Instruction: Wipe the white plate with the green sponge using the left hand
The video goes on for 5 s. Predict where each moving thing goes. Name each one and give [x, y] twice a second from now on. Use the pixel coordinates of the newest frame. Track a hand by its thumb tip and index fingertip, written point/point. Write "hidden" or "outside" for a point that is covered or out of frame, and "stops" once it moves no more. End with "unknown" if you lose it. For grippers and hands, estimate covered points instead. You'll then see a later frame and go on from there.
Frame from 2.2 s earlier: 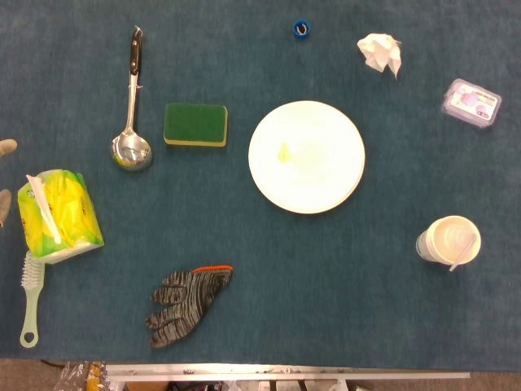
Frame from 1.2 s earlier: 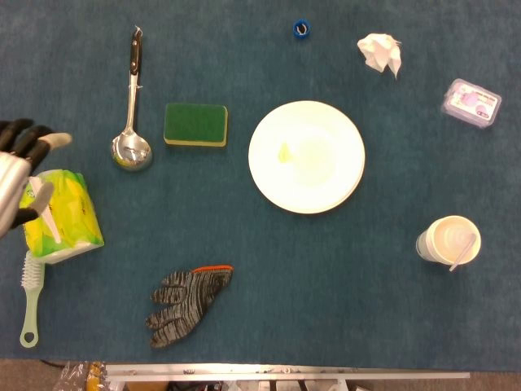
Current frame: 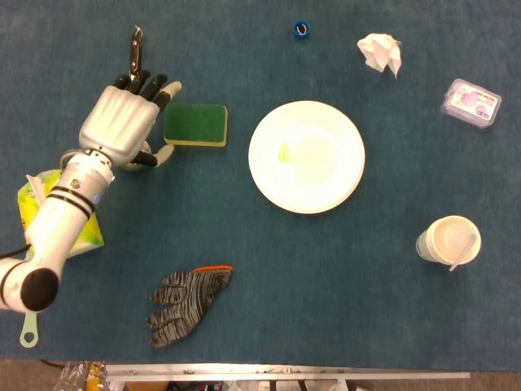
green sponge: [195, 125] [195, 125] [195, 125] [195, 125] [196, 126] [199, 129] [216, 138] [245, 148] [259, 149] [263, 147] [268, 150]
five-fingered robot hand: [172, 147]/[179, 85] [183, 138]/[177, 79] [174, 142]/[173, 83] [174, 146]/[173, 91] [176, 148]/[176, 97] [178, 151]/[180, 101] [188, 156]/[200, 105] [214, 164]/[235, 115] [230, 163]/[252, 115] [237, 161]/[259, 114] [242, 164]/[264, 117]

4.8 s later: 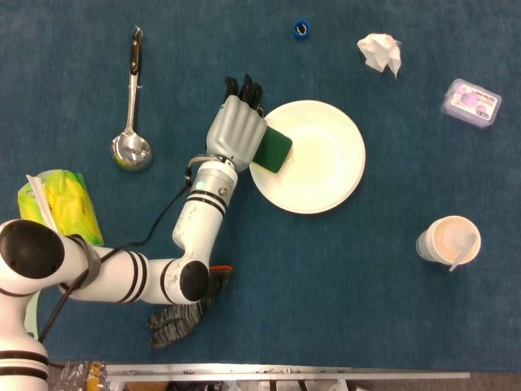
green sponge: [263, 146] [275, 154] [285, 154] [287, 156] [286, 151] [273, 139] [276, 148] [290, 161] [285, 155] [269, 140] [271, 150]
five-fingered robot hand: [238, 160]/[259, 113] [249, 167]/[273, 121] [259, 166]/[285, 121] [261, 168]/[287, 124] [262, 163]/[289, 119] [248, 150]/[276, 108] [251, 159]/[278, 116] [265, 172]/[293, 129] [260, 165]/[288, 122] [243, 152]/[271, 108] [245, 162]/[272, 118]

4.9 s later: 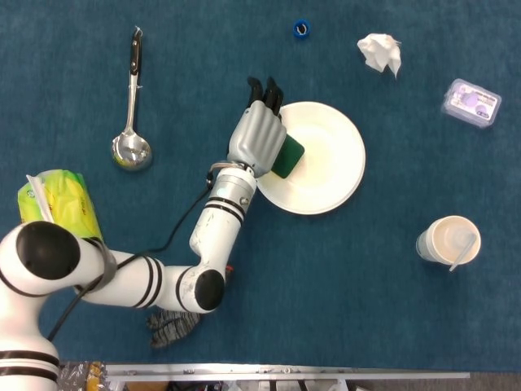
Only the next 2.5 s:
green sponge: [276, 151] [239, 143] [215, 134] [205, 133] stops
five-fingered robot hand: [250, 163]/[278, 119] [212, 158]/[237, 110] [187, 152]/[206, 103] [169, 147]/[193, 78] [130, 148]/[158, 71] [42, 167]/[46, 97]

